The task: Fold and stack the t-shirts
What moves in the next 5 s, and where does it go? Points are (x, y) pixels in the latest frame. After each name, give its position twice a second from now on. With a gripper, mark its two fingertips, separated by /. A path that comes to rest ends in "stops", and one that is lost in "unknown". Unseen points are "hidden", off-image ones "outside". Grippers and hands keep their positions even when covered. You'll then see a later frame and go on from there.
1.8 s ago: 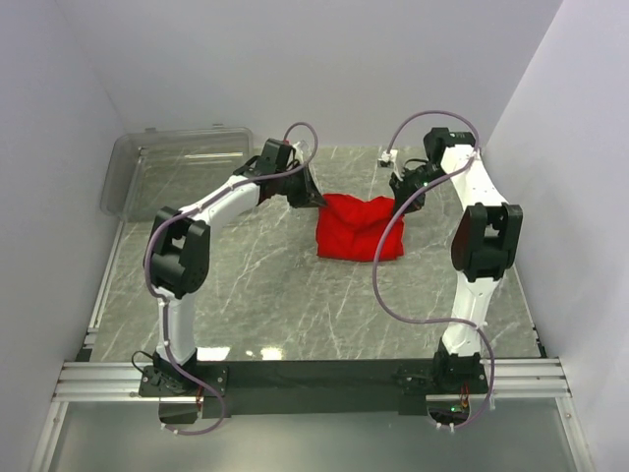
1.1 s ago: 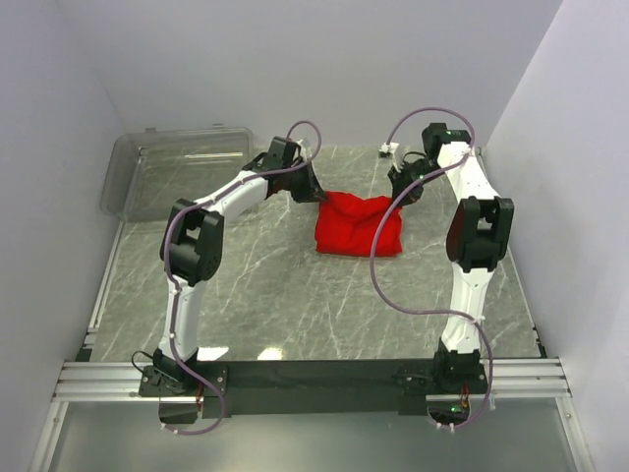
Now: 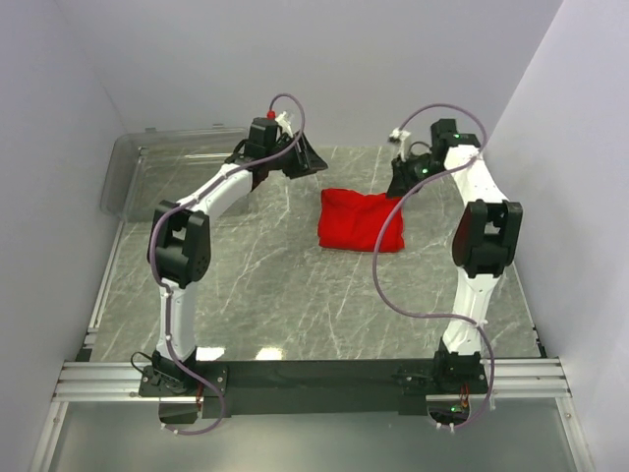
robot's left gripper: (317, 172)/(327, 167) (340, 216)/(350, 213) (341, 218)/(351, 215) (351, 214)/(360, 210) (349, 202)/(357, 196) (343, 199)/(350, 192) (337, 180)/(345, 172) (350, 203)/(357, 198) (347, 235)/(355, 230) (341, 238)/(348, 233) (348, 216)/(354, 211)
robot's right gripper: (385, 197)/(386, 196) (367, 219)/(369, 218) (378, 199)/(378, 199) (387, 194)/(387, 194) (372, 243)/(372, 243) (380, 248)/(380, 248) (387, 242)/(387, 242) (371, 206)/(371, 206) (357, 203)/(357, 203) (371, 199)/(371, 199) (385, 186)/(385, 186)

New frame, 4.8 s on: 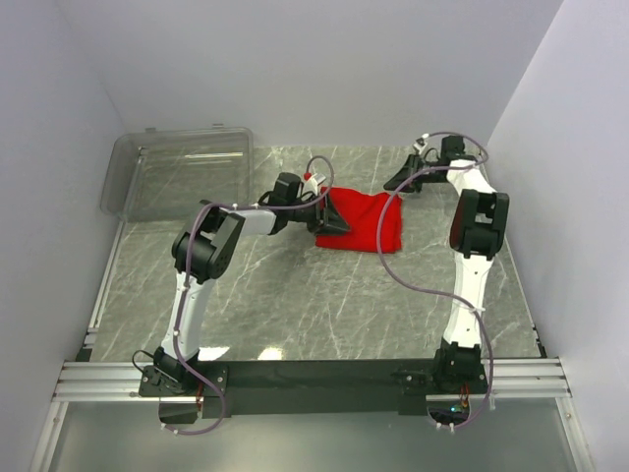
robot's left gripper: (342, 233)/(349, 228) (351, 198)/(357, 193) (342, 202)/(349, 195) (341, 188)/(346, 180) (339, 190)/(345, 182) (336, 191)/(342, 183) (334, 178)/(341, 170) (302, 164)/(320, 161) (271, 210)/(292, 208) (253, 220)/(274, 216) (250, 223)/(272, 219)
robot's right gripper: (383, 188)/(383, 188) (382, 199)/(382, 199) (387, 205)/(387, 205) (389, 206)/(389, 206) (378, 226)/(378, 226) (379, 246)/(379, 246) (388, 243)/(388, 243) (406, 230)/(429, 221) (381, 235)/(403, 236) (375, 226)/(395, 231) (383, 231)/(383, 231)

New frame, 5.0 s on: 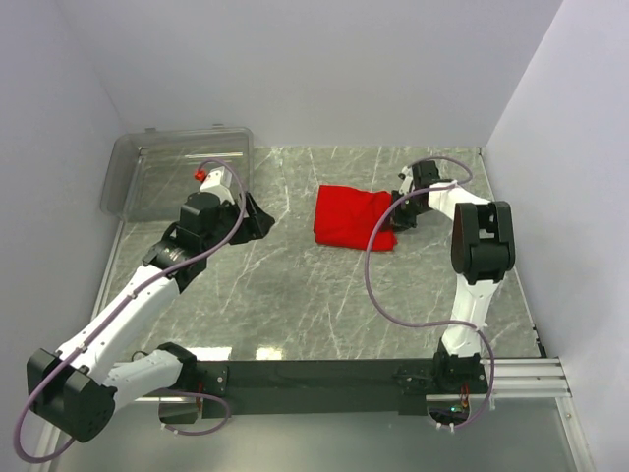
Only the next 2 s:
red t-shirt: (355, 218) (401, 185) (430, 179) stops
robot's left gripper: (250, 223)/(272, 219) (249, 224)/(271, 220) (252, 226)/(274, 222) (249, 222)/(272, 219) (204, 216)/(237, 206)
robot's right gripper: (383, 231)/(383, 231) (428, 176)/(428, 176) (457, 183)/(458, 183) (460, 190)/(479, 194) (450, 222)/(475, 220)

